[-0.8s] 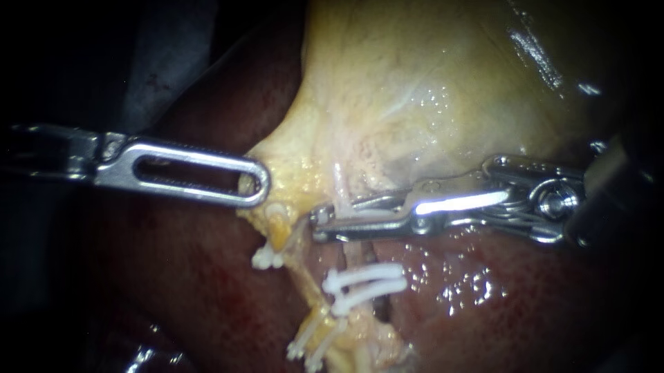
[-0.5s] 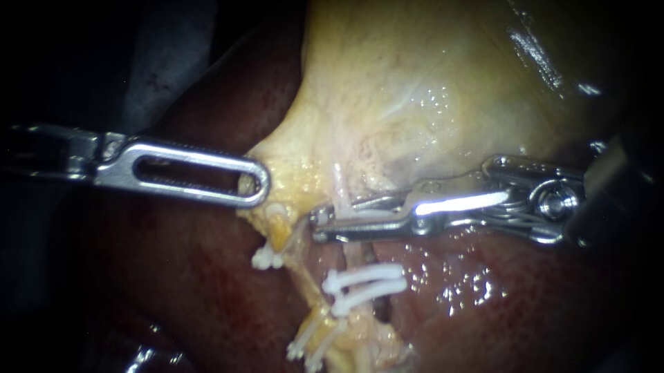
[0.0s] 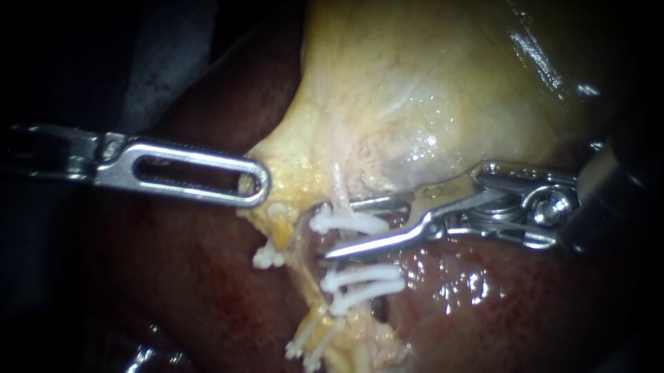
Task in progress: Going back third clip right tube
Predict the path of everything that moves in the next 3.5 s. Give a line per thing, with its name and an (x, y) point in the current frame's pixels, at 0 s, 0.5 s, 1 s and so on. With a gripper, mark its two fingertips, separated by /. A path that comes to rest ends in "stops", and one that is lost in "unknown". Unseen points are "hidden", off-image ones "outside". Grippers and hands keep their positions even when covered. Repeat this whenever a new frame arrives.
white surgical clip: (349, 221) (353, 221) (351, 221) (353, 219) (354, 225) (354, 225) (366, 226) (387, 227)
yellow gallbladder: (441, 102) (440, 100) (438, 102) (442, 98) (444, 100) (444, 102) (450, 103) (461, 106)
left gripper: (266, 179)/(269, 189) (267, 177)/(270, 186) (267, 178)/(270, 188) (266, 175)/(269, 184) (264, 176)/(267, 185) (265, 175)/(268, 184) (280, 179)/(283, 189) (329, 205)/(331, 214)
right gripper: (317, 208)/(321, 256) (327, 205)/(336, 260) (311, 206)/(320, 265) (352, 189)/(357, 248) (413, 146)/(426, 206) (437, 139)/(455, 204) (442, 148)/(459, 219) (442, 148)/(459, 219)

